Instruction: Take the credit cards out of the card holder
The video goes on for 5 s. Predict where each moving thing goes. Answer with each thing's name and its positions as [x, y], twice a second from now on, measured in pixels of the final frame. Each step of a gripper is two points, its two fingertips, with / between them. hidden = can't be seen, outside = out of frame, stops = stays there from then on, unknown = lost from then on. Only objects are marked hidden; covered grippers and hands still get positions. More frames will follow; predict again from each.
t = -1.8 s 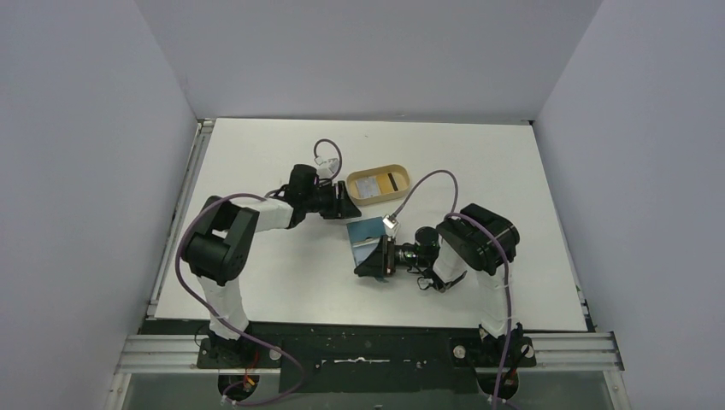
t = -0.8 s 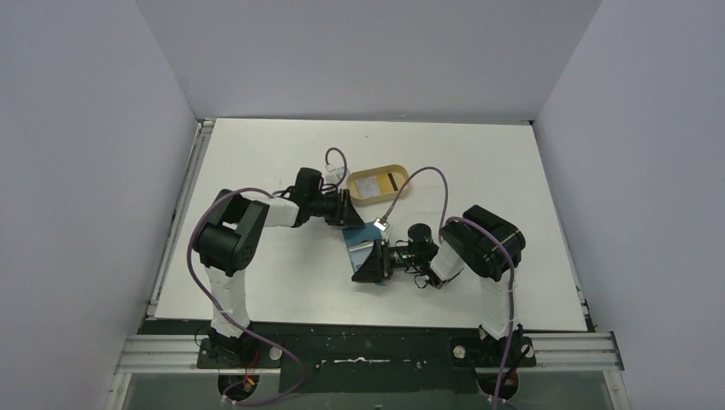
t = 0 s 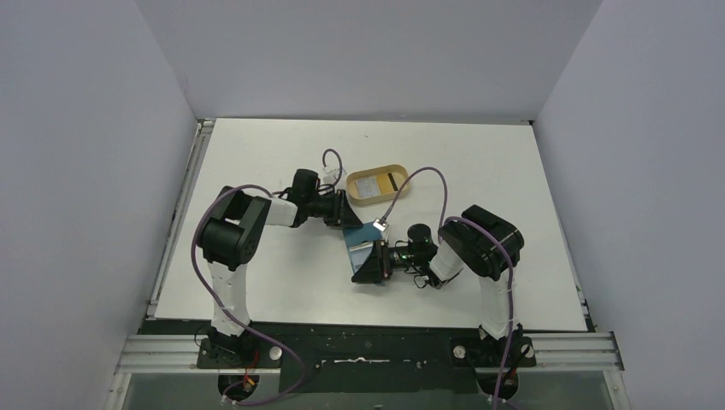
robot's left gripper: [360, 225]/[362, 225] [361, 223]/[362, 223] [337, 238]/[337, 238] [337, 237]/[338, 237] [330, 233]/[330, 233] [323, 240]/[324, 240] [345, 216]/[346, 216] [336, 247]/[337, 247] stops
robot's right gripper: [352, 281]/[355, 280] [352, 281]/[354, 280] [357, 257]/[369, 257] [359, 243]/[382, 246] [348, 238]/[365, 247] [363, 226]/[388, 229] [374, 223]/[403, 222] [365, 221]/[391, 219] [340, 224]/[360, 227] [334, 226]/[350, 235] [341, 224]/[357, 237]

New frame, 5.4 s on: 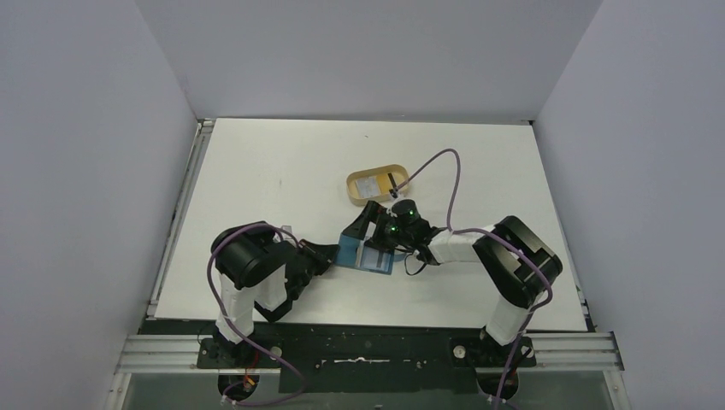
robot's right gripper: [344, 232]/[365, 243] [336, 240]/[360, 250] [334, 241]/[360, 256] [335, 240]/[359, 256] [337, 241]/[358, 256] [336, 243]/[354, 257] [339, 237]/[352, 251] [335, 242]/[352, 254] [345, 248]/[352, 254] [356, 250]/[360, 253] [355, 247]/[361, 252]

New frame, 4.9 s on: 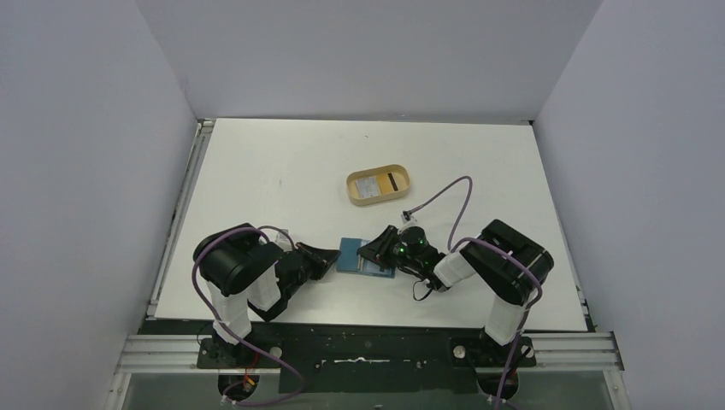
gold card with black stripe: [367, 258] [367, 259] [367, 260] [367, 261] [376, 229] [388, 189] [385, 173] [388, 177] [389, 180] [386, 182] hidden
robot's right gripper: [358, 249]/[361, 251] [356, 249]/[359, 252] [357, 250]/[358, 251] [370, 255]/[370, 256] [386, 221]/[387, 222] [397, 184]/[398, 184] [389, 165]/[390, 165] [391, 174]/[393, 174] [393, 171]/[401, 173] [394, 145]/[405, 147] [360, 226]/[379, 226]

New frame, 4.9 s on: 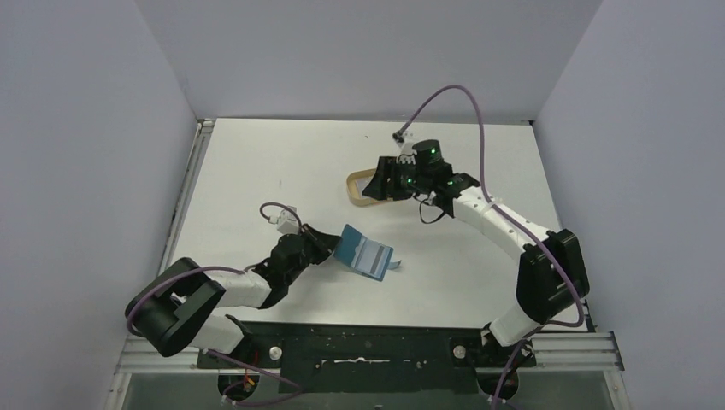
blue card holder: [364, 254] [359, 259] [354, 264] stops
robot's left gripper: [339, 237]/[339, 237] [330, 246]/[331, 246] [325, 253]/[326, 253] stops
robot's right gripper: [366, 191]/[380, 190] [368, 254]/[388, 258] [356, 257]/[376, 260] [355, 262]/[375, 265] [342, 259]/[362, 261] [328, 246]/[349, 248] [313, 245]/[334, 245] [338, 258]/[359, 261] [330, 257]/[349, 261] [330, 256]/[346, 262] [323, 255]/[336, 263]

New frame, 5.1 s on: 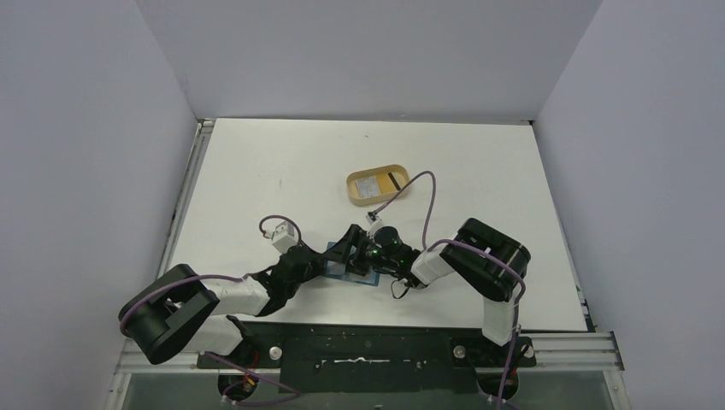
silver card: [338, 263] [338, 263] [345, 258] [359, 228] [374, 197] [375, 181] [368, 184] [366, 185] stops
robot's right gripper: [322, 255]/[334, 263] [319, 256]/[332, 264] [334, 265]/[345, 271] [355, 265]/[360, 267] [374, 256]/[376, 256] [371, 184]/[373, 184] [367, 191]/[369, 191] [363, 195]/[365, 195] [360, 187]/[371, 186] [362, 202]/[378, 199] [359, 264]/[379, 263]

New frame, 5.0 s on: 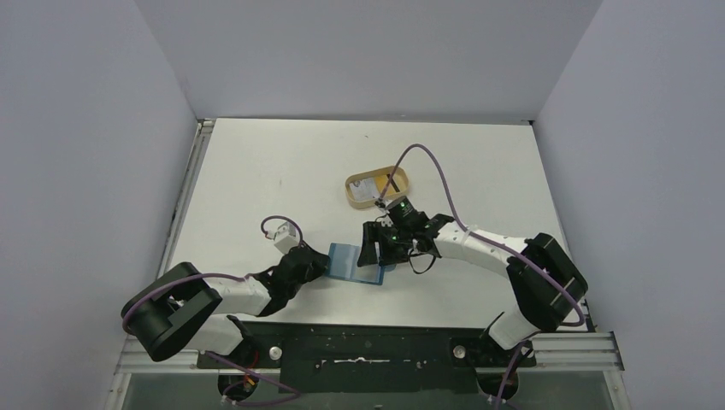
blue card holder: [357, 264] [357, 264] [357, 264] [356, 264] [356, 264] [356, 264] [355, 263] [348, 260] [344, 256] [351, 260] [355, 262]
robot's right gripper: [359, 264]/[379, 263] [354, 260]/[373, 262] [360, 262]/[379, 264] [358, 263]/[376, 265] [347, 263]/[365, 265] [349, 260]/[368, 261] [363, 272]/[383, 273] [352, 269]/[372, 270] [342, 266]/[361, 266] [330, 245]/[348, 245] [332, 250]/[351, 249]

